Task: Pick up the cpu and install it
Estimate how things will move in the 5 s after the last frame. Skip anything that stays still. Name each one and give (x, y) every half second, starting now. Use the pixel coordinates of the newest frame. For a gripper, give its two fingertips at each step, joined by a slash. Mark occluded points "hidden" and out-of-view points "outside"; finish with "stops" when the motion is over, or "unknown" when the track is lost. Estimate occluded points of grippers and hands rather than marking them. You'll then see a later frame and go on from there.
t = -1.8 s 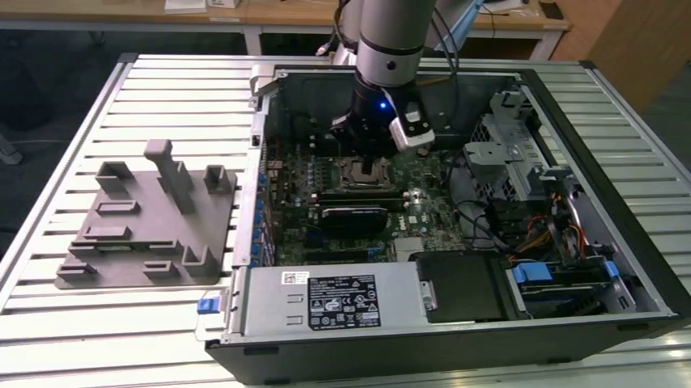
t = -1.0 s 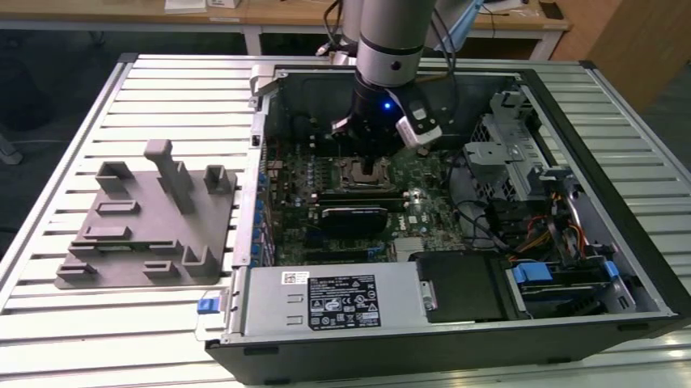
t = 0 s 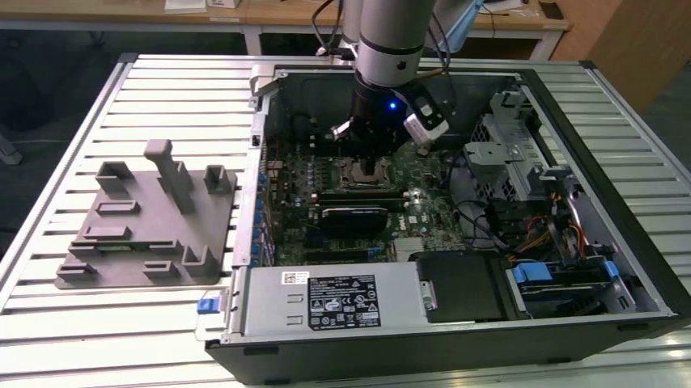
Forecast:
gripper: (366, 175)/(366, 175) (366, 175)/(366, 175) (366, 173)/(365, 173) (365, 173)/(365, 173) (365, 172)/(365, 172) (365, 173)/(365, 173) (365, 173)/(365, 173) (365, 174)/(364, 174) (359, 174)/(358, 174) (354, 175)/(354, 175) (352, 176)/(351, 176)

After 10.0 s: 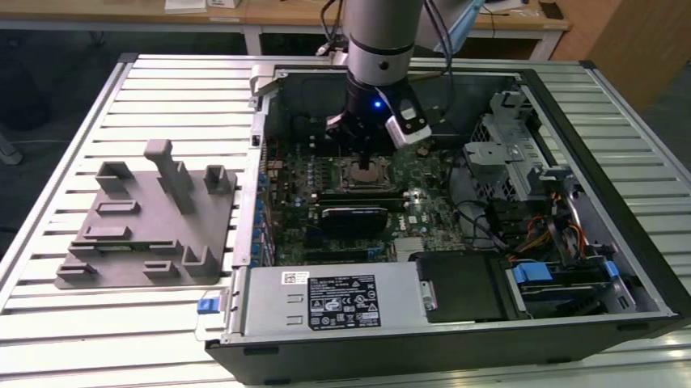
gripper: (360, 169)/(360, 169) (366, 168)/(366, 168) (367, 162)/(367, 162) (367, 162)/(367, 162) (367, 161)/(367, 161) (367, 161)/(367, 161) (367, 161)/(366, 161) (362, 161)/(362, 161) (354, 161)/(354, 161) (345, 161)/(345, 161) (337, 159)/(336, 159)

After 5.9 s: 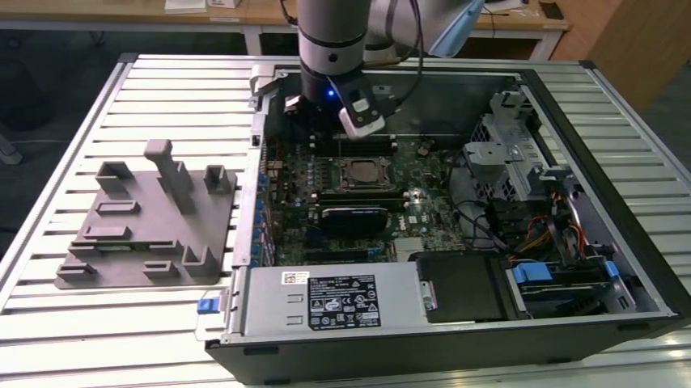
metal socket lever: (340, 148) (340, 148) (340, 148) (351, 150) (360, 151) stops
gripper: (328, 147)/(328, 147) (328, 139)/(327, 139) (330, 139)/(330, 139) (340, 139)/(339, 139) (350, 139)/(350, 139) (356, 139)/(355, 139) (356, 139)/(355, 139) (359, 142)/(359, 142) (364, 145)/(364, 145) stops

